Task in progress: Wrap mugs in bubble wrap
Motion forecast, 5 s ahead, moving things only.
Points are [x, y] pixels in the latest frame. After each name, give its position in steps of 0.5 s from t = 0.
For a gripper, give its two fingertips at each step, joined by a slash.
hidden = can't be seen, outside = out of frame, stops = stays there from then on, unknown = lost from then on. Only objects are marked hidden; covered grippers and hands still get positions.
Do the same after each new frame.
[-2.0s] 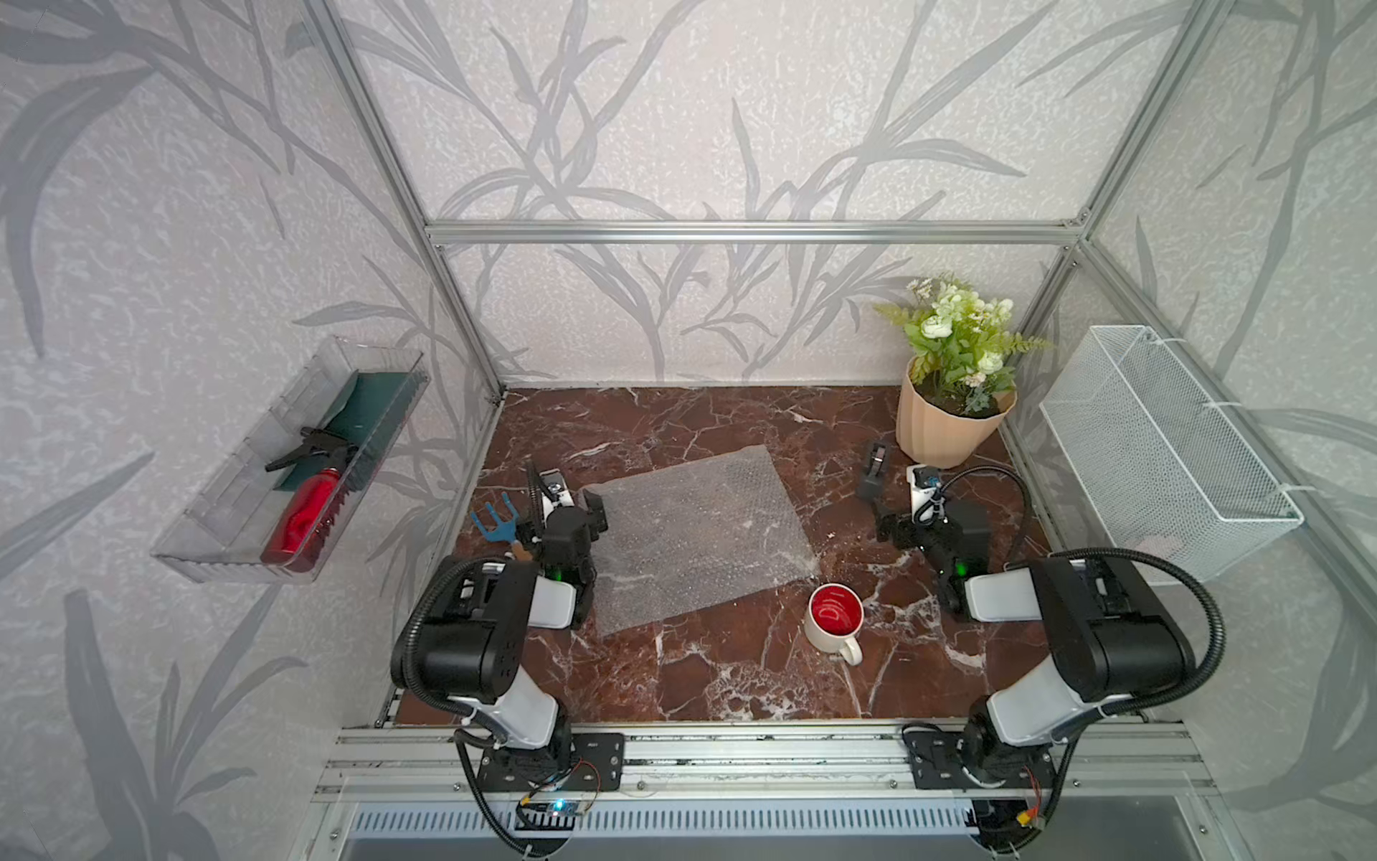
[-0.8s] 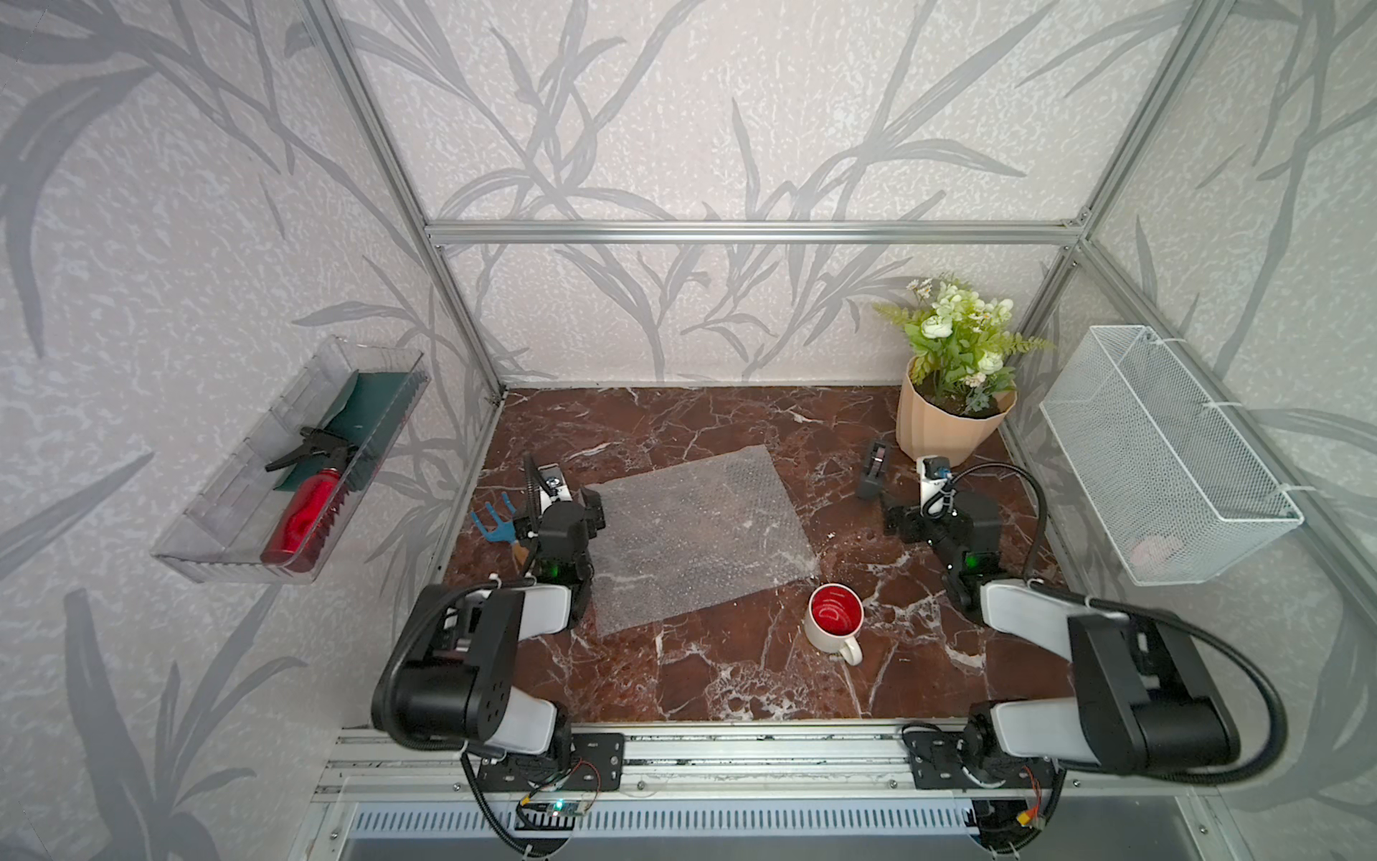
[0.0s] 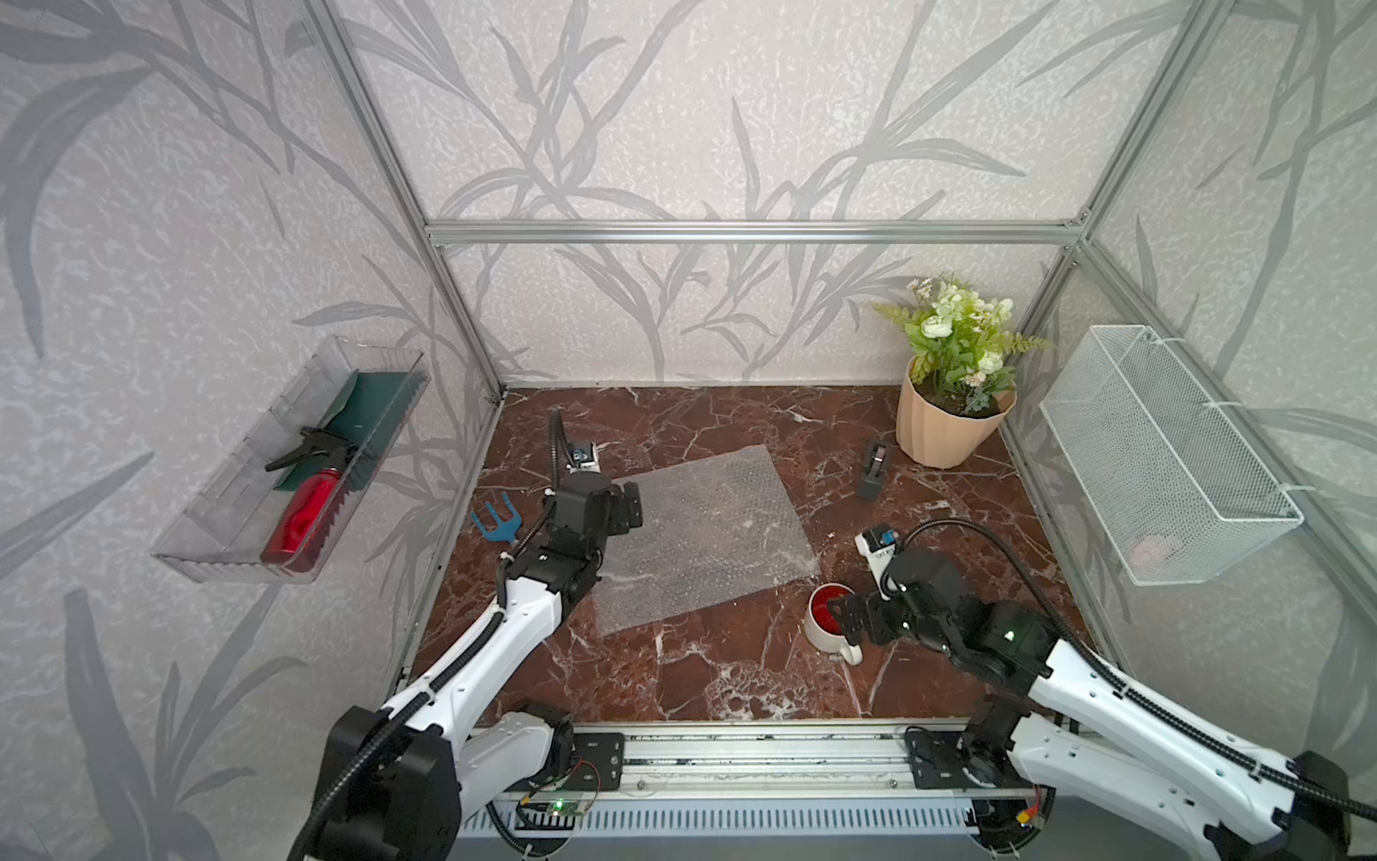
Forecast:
white mug with red interior: [835, 620] [835, 620] [800, 591] [734, 539] [691, 524] stops
robot's left gripper: [572, 492]/[628, 485] [584, 509]/[640, 502] [584, 512]/[640, 506] [563, 530]/[619, 515] [550, 540]/[605, 519] [548, 547]/[603, 526] [553, 606]/[599, 579] [582, 641]/[612, 618] [609, 611]/[613, 608] [618, 552]/[618, 552] [634, 527]/[634, 527]
robot's right gripper: [831, 604]/[881, 584] [832, 648]/[873, 631] [835, 639]/[843, 635] [745, 568]/[753, 565] [695, 550]/[703, 546] [695, 553]/[703, 550] [687, 554]/[729, 539] [709, 548]/[753, 534] [716, 542]/[761, 528] [690, 555]/[729, 534] [646, 581]/[670, 536]

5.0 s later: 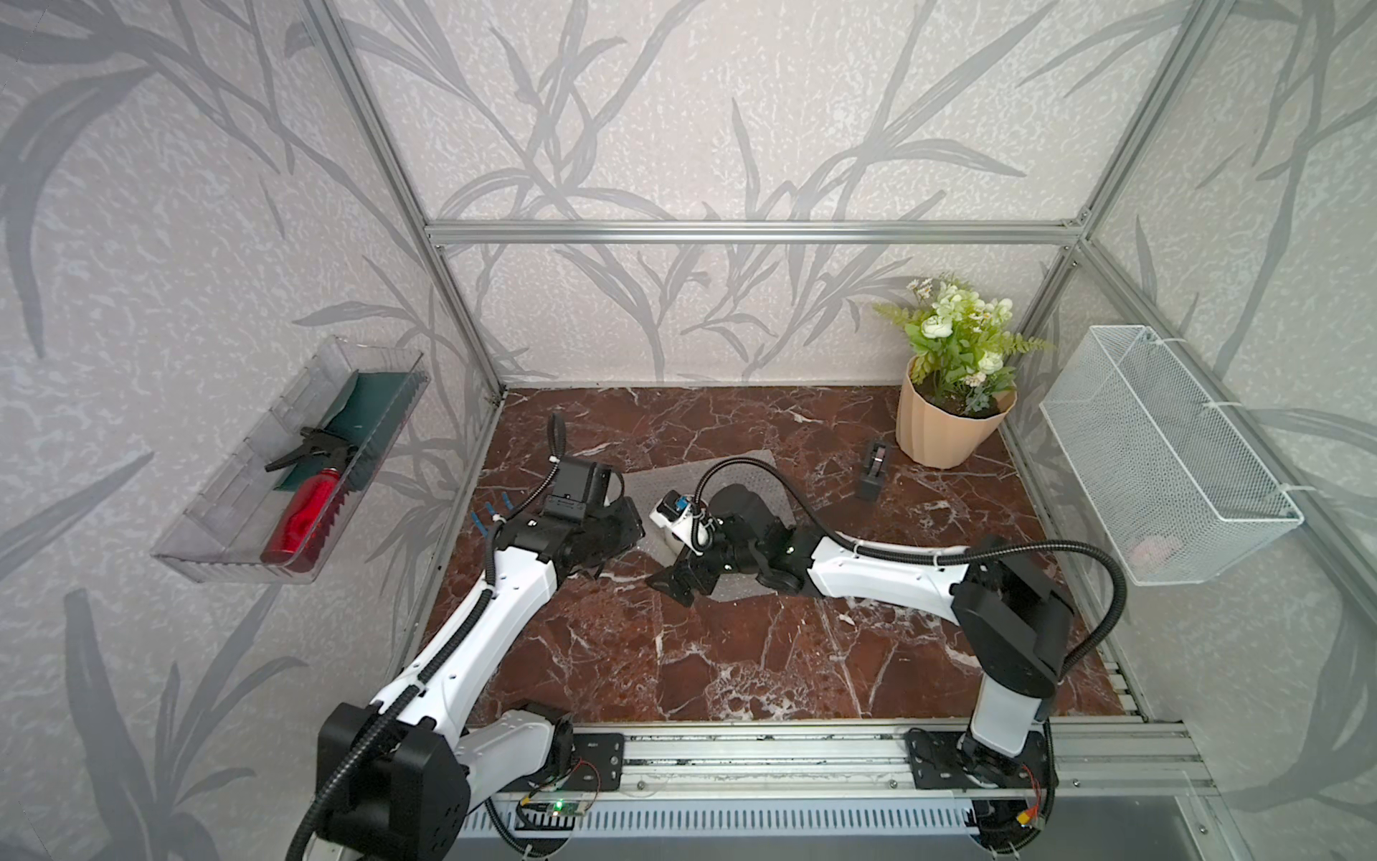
bubble wrap sheet: [708, 523] [719, 527] [727, 530] [731, 529] [734, 528] [736, 527] [736, 529] stops
robot's left gripper: [633, 528]/[634, 528] [621, 531]/[651, 514] [623, 537]/[657, 519] [638, 524]/[677, 506] [652, 523]/[684, 513] [659, 526]/[686, 520] [660, 525]/[686, 519] [658, 522]/[686, 516] [644, 495]/[677, 486] [662, 509]/[691, 495] [672, 512]/[679, 508]
robot's right gripper: [648, 580]/[673, 536] [652, 527]/[653, 526] [677, 503]/[678, 503] [688, 504]/[690, 503] [751, 467]/[776, 469] [762, 472]/[786, 473] [769, 469]/[770, 469] [740, 469]/[742, 469] [705, 511]/[706, 511] [693, 519]/[694, 519] [690, 523]/[691, 522]

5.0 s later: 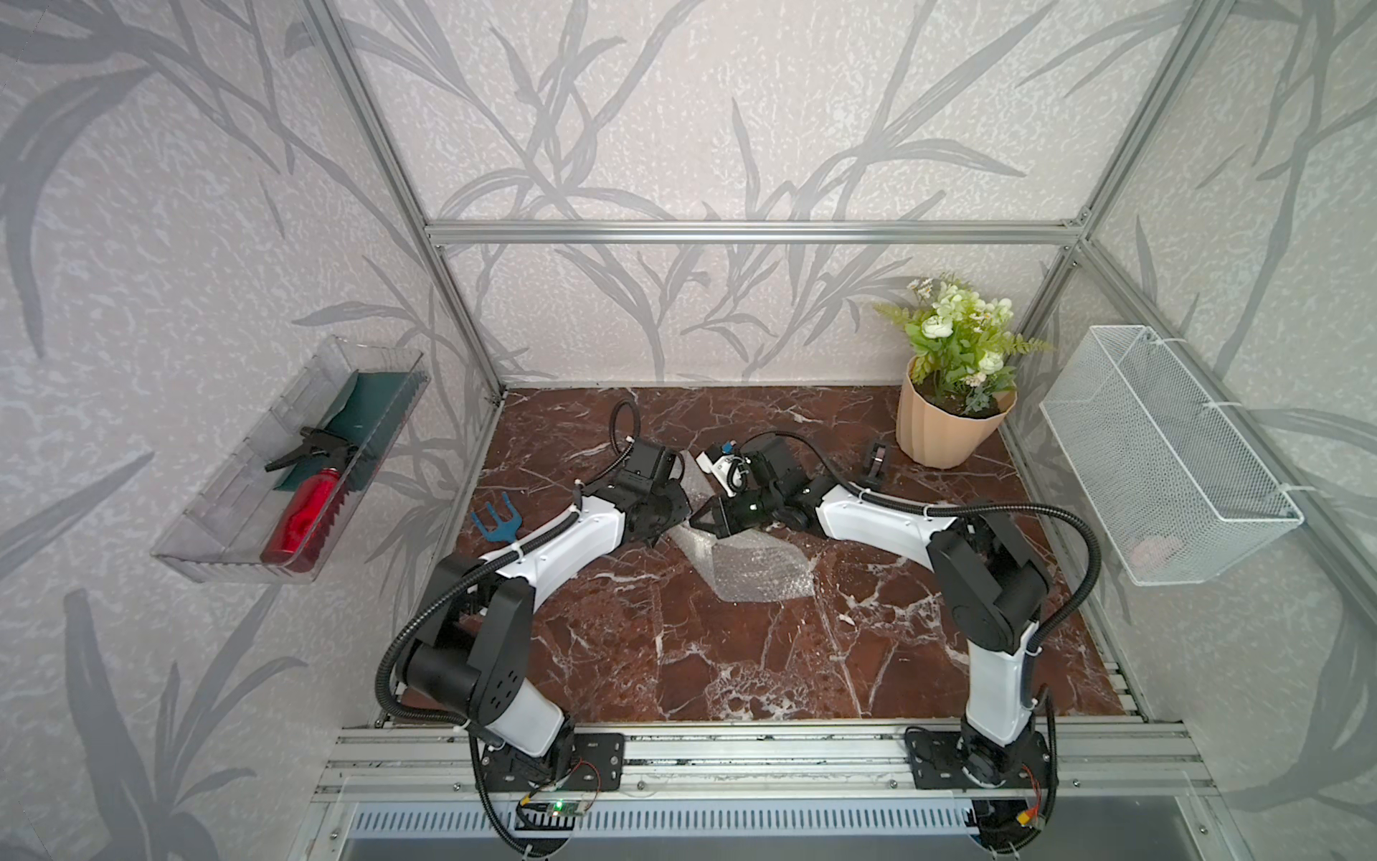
robot's left gripper: [672, 512]/[679, 508] [675, 508]/[679, 506] [676, 508]/[679, 506] [645, 497]/[670, 483] [595, 496]/[624, 470] [594, 485]/[618, 462] [612, 463]/[612, 463] [660, 465]/[660, 465] [670, 480]/[670, 480] [688, 483]/[688, 483] [699, 497]/[699, 497]
robot's right gripper: [690, 523]/[691, 523] [705, 486]/[731, 475] [702, 515]/[728, 502] [695, 520]/[719, 506] [688, 528]/[707, 507] [687, 530]/[704, 509] [686, 530]/[703, 509] [687, 532]/[706, 510] [696, 530]/[722, 508] [717, 508]/[745, 494] [695, 497]/[720, 502]

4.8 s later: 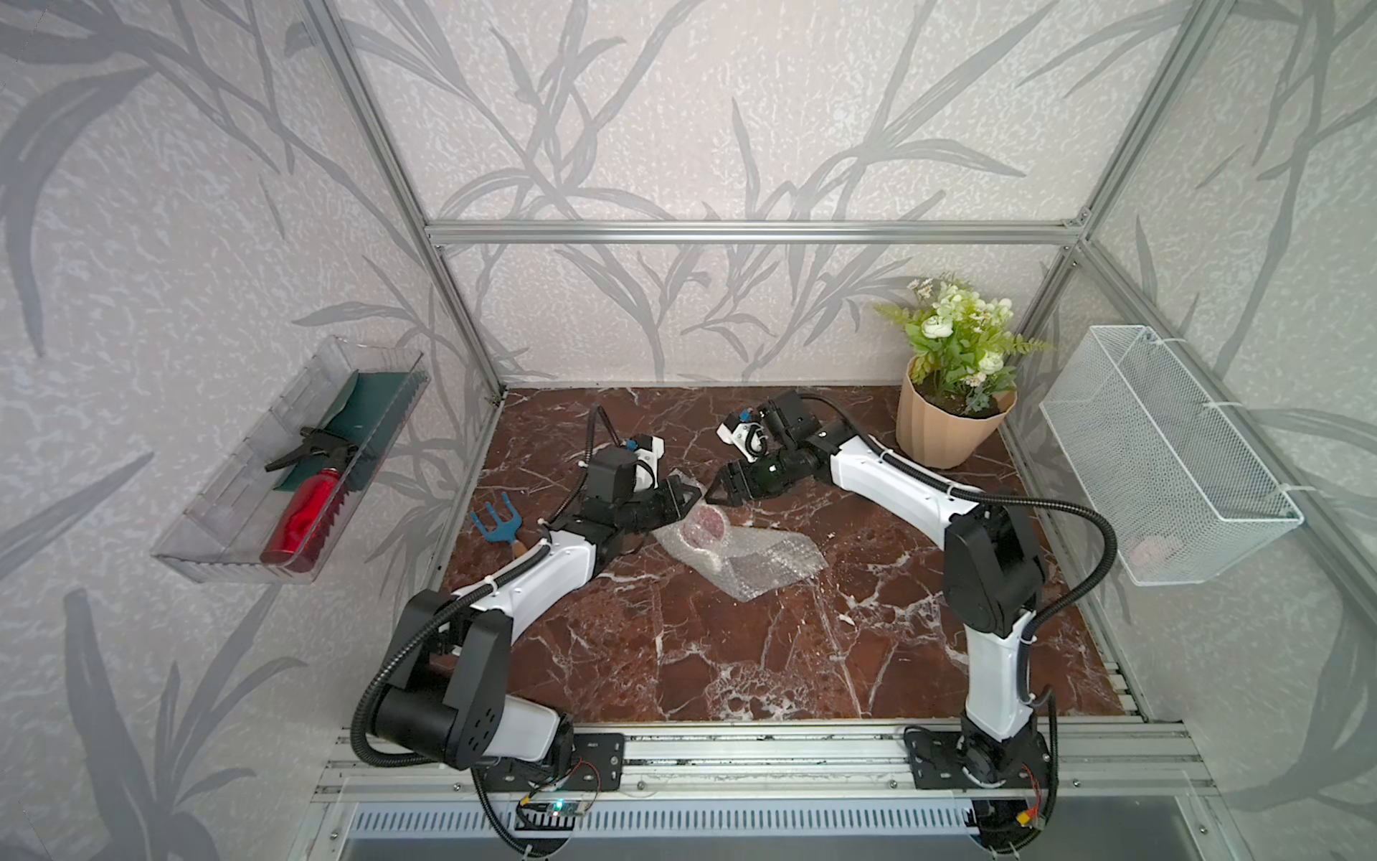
robot's left gripper: [700, 493]/[700, 492] [698, 506]/[698, 506] [706, 511]/[706, 511] [703, 520]/[703, 520] [675, 505]/[702, 504] [649, 527]/[678, 522] [655, 527]/[683, 522] [664, 530]/[684, 527] stops
robot's right gripper: [706, 499]/[732, 495] [686, 479]/[705, 490] [690, 493]/[707, 504] [694, 510]/[700, 514] [700, 515]/[701, 516] [706, 521]/[707, 522] [708, 523]/[709, 524] [734, 511]/[762, 516] [802, 556]/[840, 562] [802, 540]/[805, 540] [725, 543]/[726, 543]

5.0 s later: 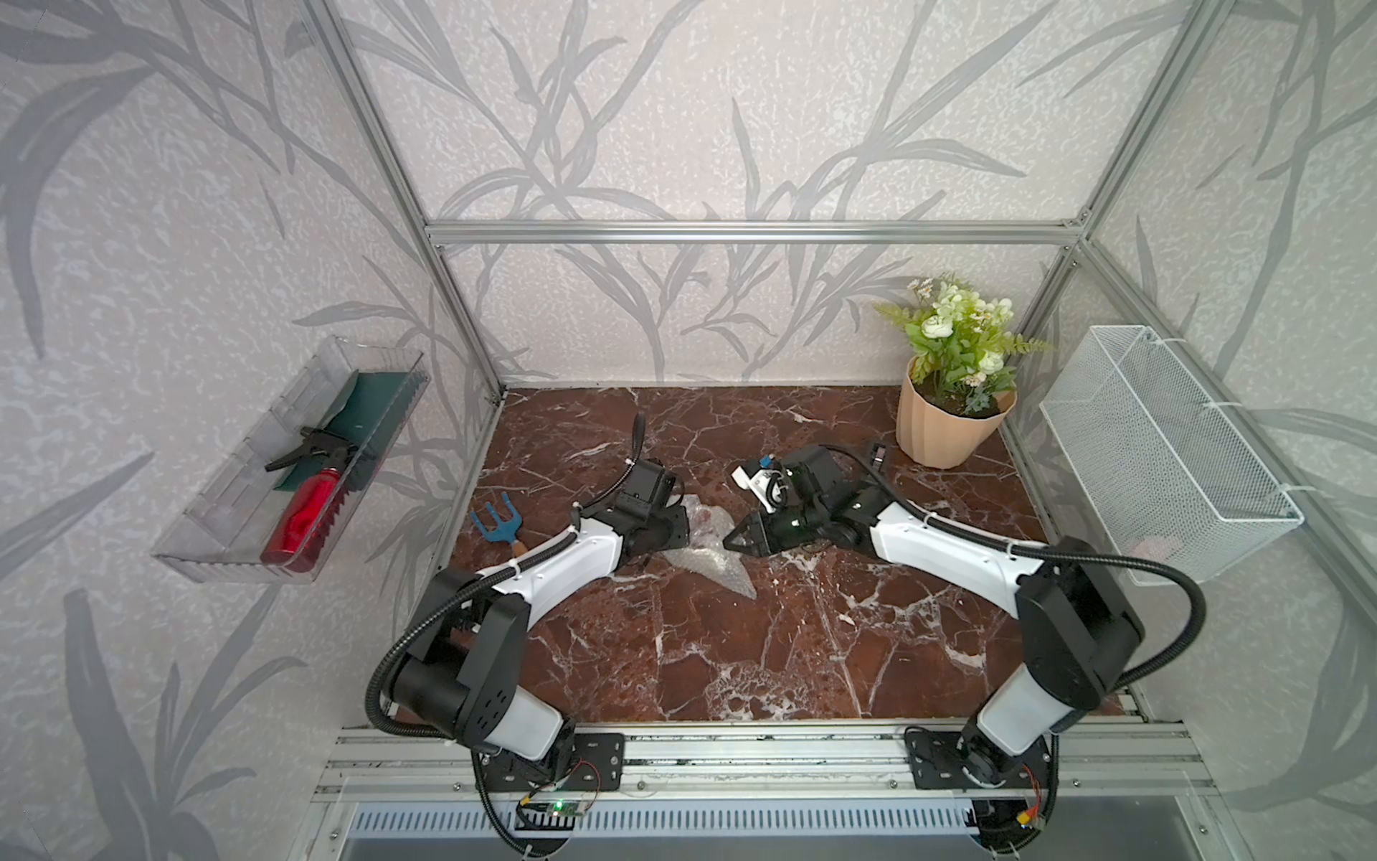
robot's right gripper: [725, 543]/[726, 543] [698, 531]/[701, 531] [687, 522]/[702, 523] [688, 528]/[699, 526] [683, 538]/[689, 536] [685, 542]/[696, 537] [685, 543]/[706, 534] [683, 524]/[710, 514] [720, 535]/[751, 527] [701, 544]/[730, 534] [703, 544]/[732, 534]

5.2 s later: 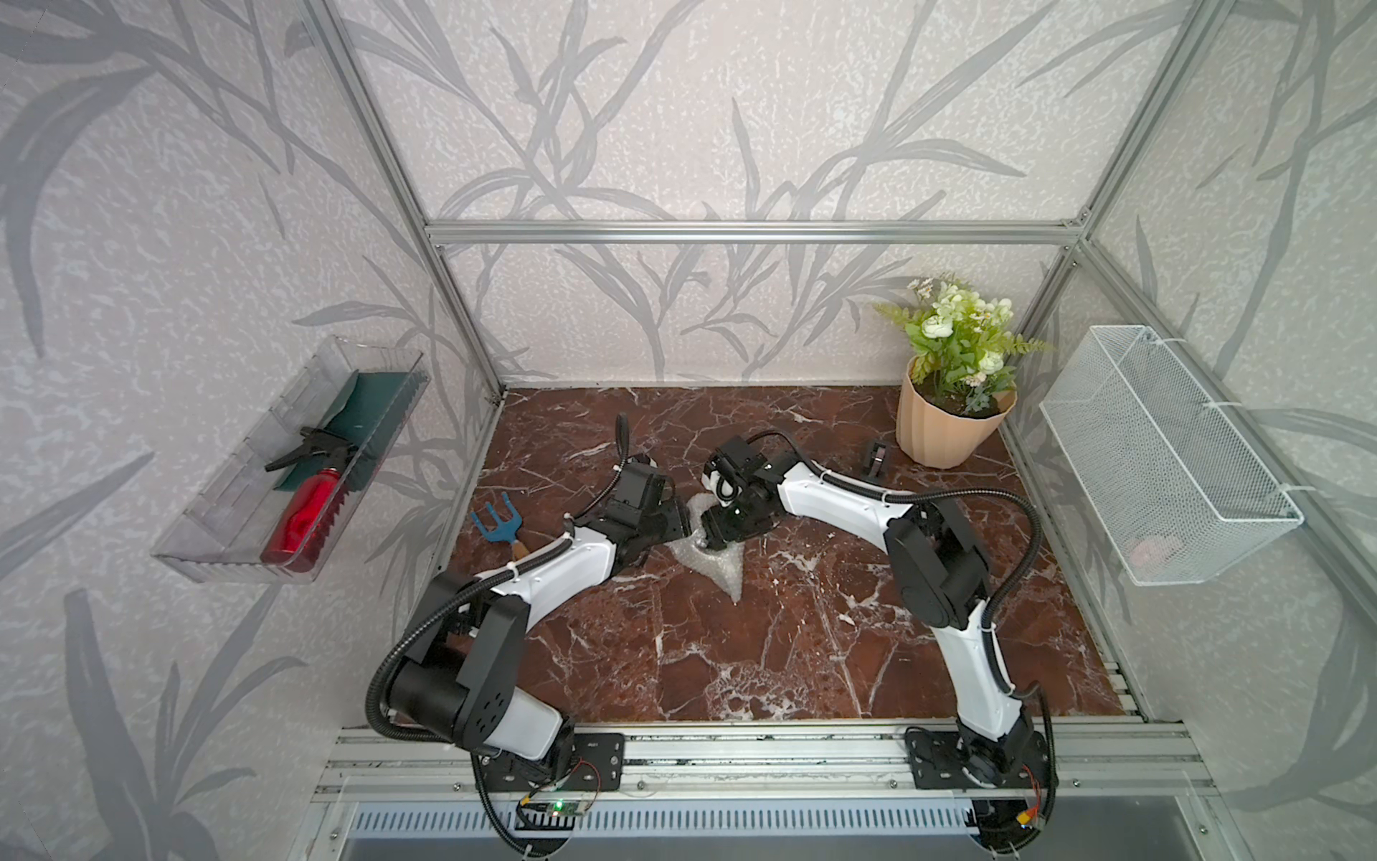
dark tape dispenser: [874, 474] [874, 474] [874, 474] [874, 474] [874, 474] [874, 474] [872, 474] [866, 475] [822, 489] stops
robot's right gripper: [704, 545]/[733, 535] [701, 548]/[729, 537] [700, 550]/[727, 538] [702, 549]/[734, 536] [749, 500]/[787, 495] [836, 462]/[880, 463] [855, 461]/[899, 464] [849, 479]/[876, 481] [811, 502]/[832, 501] [799, 493]/[836, 493] [806, 492]/[830, 497]

